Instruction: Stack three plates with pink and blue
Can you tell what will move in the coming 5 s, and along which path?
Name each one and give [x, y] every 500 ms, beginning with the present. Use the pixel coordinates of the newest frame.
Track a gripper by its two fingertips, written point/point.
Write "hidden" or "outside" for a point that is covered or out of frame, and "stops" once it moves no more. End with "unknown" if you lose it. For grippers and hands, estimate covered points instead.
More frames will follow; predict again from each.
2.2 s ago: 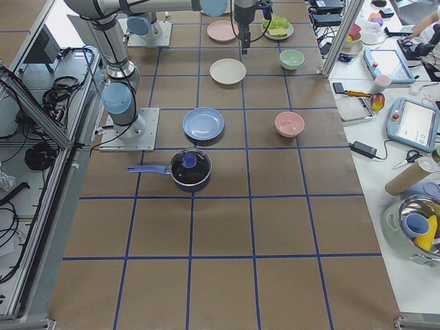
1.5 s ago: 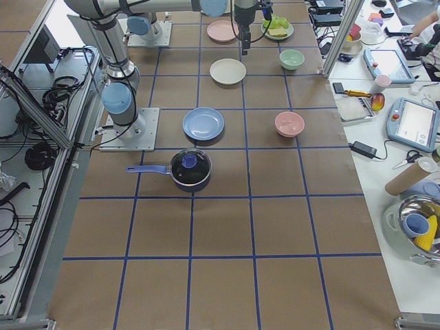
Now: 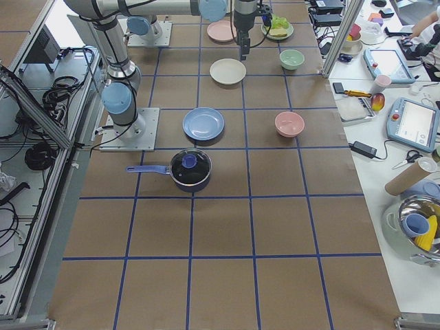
robot's left gripper: outside outside outside/[229, 7] [228, 13]/[229, 21] [227, 21]/[229, 29] [227, 24]/[229, 32] [227, 27]/[229, 33] [229, 31]/[231, 36] [229, 35]/[231, 39] [231, 38]/[232, 39] [233, 36]/[234, 37]

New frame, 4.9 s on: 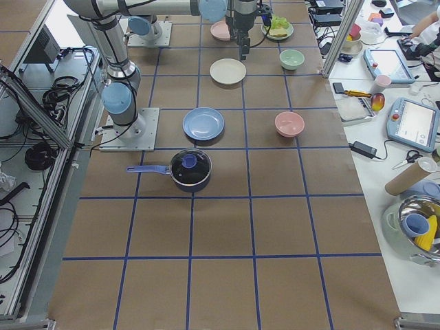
pink plate: [227, 30] [233, 33] [239, 36] [240, 42] [236, 52] [235, 64] [233, 66] [231, 68] stops
robot's left gripper: [232, 37]/[233, 38] [238, 34]/[238, 35] [242, 39]/[242, 40] [239, 50]/[239, 50] [231, 60]/[231, 61] [229, 71]/[229, 71] [227, 75]/[227, 76] [224, 75]/[224, 75] [225, 74]/[223, 77] [226, 66]/[222, 77] [230, 53]/[226, 66]
robot's right gripper: [240, 45]/[243, 59] [240, 45]/[243, 59] [240, 45]/[243, 59] [240, 45]/[243, 59] [240, 45]/[243, 59] [240, 45]/[243, 59] [244, 52]/[248, 67] [245, 64]/[250, 80] [235, 80]/[241, 96] [222, 105]/[226, 121] [209, 123]/[213, 138]

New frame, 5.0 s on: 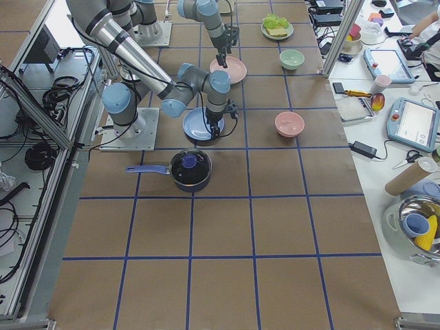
blue plate: [203, 123] [203, 123] [203, 123] [210, 114] [218, 101] [225, 89] [223, 79] [221, 69] [224, 68] [228, 69] [228, 69]
robot's left gripper: [230, 53]/[226, 66] [241, 33]/[238, 46] [245, 13]/[243, 27] outside/[242, 10] outside outside outside outside outside stops
robot's right gripper: [209, 123]/[213, 138] [206, 132]/[210, 144] [207, 138]/[208, 141] [211, 136]/[211, 138] [220, 122]/[220, 123] [227, 104]/[227, 105] [227, 91]/[227, 92] [223, 81]/[223, 82] [225, 76]/[225, 77] [226, 72]/[227, 79] [234, 63]/[237, 78]

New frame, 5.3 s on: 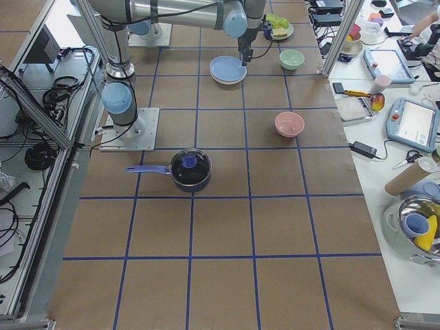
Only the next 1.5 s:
robot's right gripper: [240, 53]/[244, 66] [239, 33]/[242, 47] [241, 37]/[243, 51] [241, 37]/[242, 51]

